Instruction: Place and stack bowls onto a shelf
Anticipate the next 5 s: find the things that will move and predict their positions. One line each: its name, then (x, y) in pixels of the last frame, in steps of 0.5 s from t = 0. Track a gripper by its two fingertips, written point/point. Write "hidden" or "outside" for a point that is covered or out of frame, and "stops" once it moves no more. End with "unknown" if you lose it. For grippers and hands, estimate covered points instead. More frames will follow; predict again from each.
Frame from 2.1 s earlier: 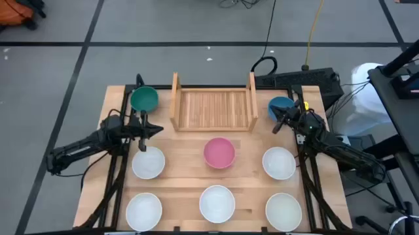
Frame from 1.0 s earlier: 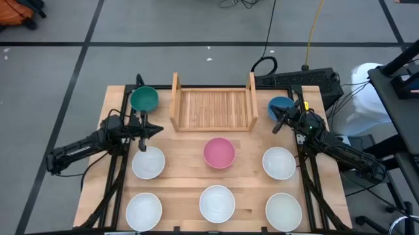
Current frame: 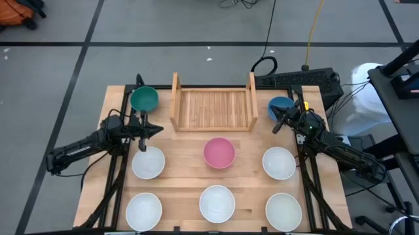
robot's left gripper: (164, 129)/(164, 130) (164, 129)/(164, 130) (164, 128)/(164, 128) (164, 126)/(164, 127) (163, 124)/(163, 125) (150, 116)/(150, 116) (148, 114)/(149, 116) (143, 132)/(145, 136) (147, 142)/(147, 146) (149, 144)/(151, 147) (150, 146)/(151, 149)
robot's right gripper: (270, 107)/(270, 107) (270, 107)/(270, 107) (270, 107)/(270, 107) (270, 107)/(270, 107) (271, 106)/(271, 106) (275, 100)/(275, 100) (277, 98)/(277, 98) (282, 96)/(282, 96) stops

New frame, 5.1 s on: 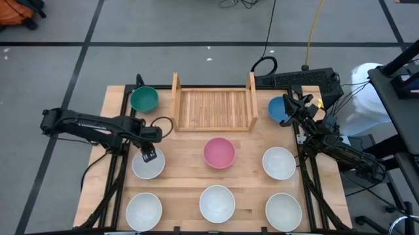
white bowl: (149, 163) (149, 163) (156, 164) (168, 164) (185, 136) (194, 104) (202, 90) (203, 96) (203, 101) (199, 109) (198, 112)
robot's left gripper: (150, 146)/(151, 149) (153, 147)/(155, 150) (156, 151)/(156, 153) (164, 154)/(164, 154) (179, 122)/(179, 122) (188, 91)/(188, 91) (196, 84)/(196, 84) (197, 91)/(197, 91) (199, 93)/(199, 94) (197, 101)/(197, 102) (197, 102)/(197, 102)

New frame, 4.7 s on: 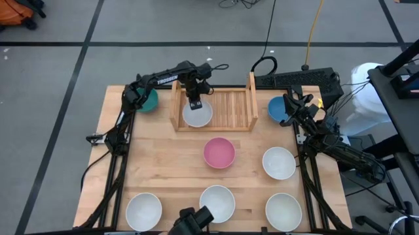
robot's left gripper: (196, 104)/(196, 104) (196, 101)/(196, 101) (195, 98)/(195, 100) (192, 92)/(193, 95) (187, 80)/(188, 83) (164, 60)/(168, 62) (143, 76)/(147, 77) (136, 100)/(140, 102) (142, 107)/(145, 109) (144, 109)/(146, 111) (146, 109)/(148, 112)

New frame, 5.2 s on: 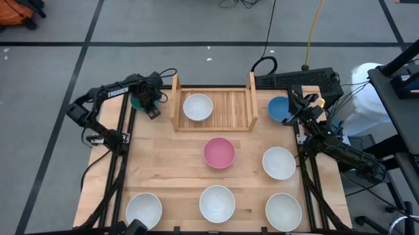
green bowl: (144, 99) (141, 99) (146, 90) (157, 75) (170, 66) (186, 80) (198, 93) (194, 102) (193, 107) (193, 105) (194, 104)
robot's left gripper: (148, 108)/(150, 111) (149, 110)/(149, 111) (142, 99)/(142, 99) (153, 78)/(153, 78) (182, 77)/(182, 77) (198, 95)/(198, 96) (203, 106)/(203, 106) (201, 113)/(201, 113) (198, 120)/(198, 120) (197, 117)/(197, 117) (195, 116)/(195, 118)

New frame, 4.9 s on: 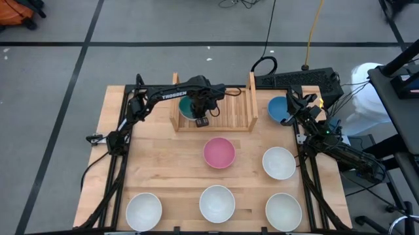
robot's left gripper: (196, 116)/(196, 118) (200, 110)/(201, 112) (201, 108)/(201, 110) (199, 105)/(200, 107) (199, 107)/(200, 109) (192, 114)/(193, 116) (197, 109)/(198, 111) (196, 104)/(197, 106) (191, 103)/(192, 105) (186, 123)/(186, 125) (171, 163)/(171, 166)

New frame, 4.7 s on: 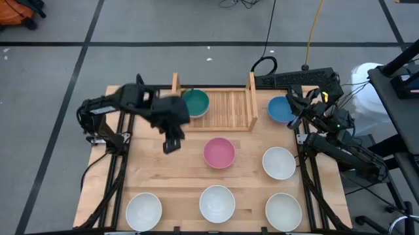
white bowl: (217, 204) (217, 204) (217, 204) (217, 204) (217, 204) (217, 204) (217, 204) (217, 204) (217, 204) (219, 203) (220, 196)
robot's left gripper: (184, 137)/(184, 140) (165, 174)/(166, 177) (165, 186)/(165, 187) (176, 184)/(176, 187) (194, 198)/(193, 202) (198, 193)/(196, 197) (198, 199)/(196, 201) (201, 199)/(198, 200) (204, 203)/(201, 204) (204, 204)/(201, 205) (208, 199)/(205, 200)

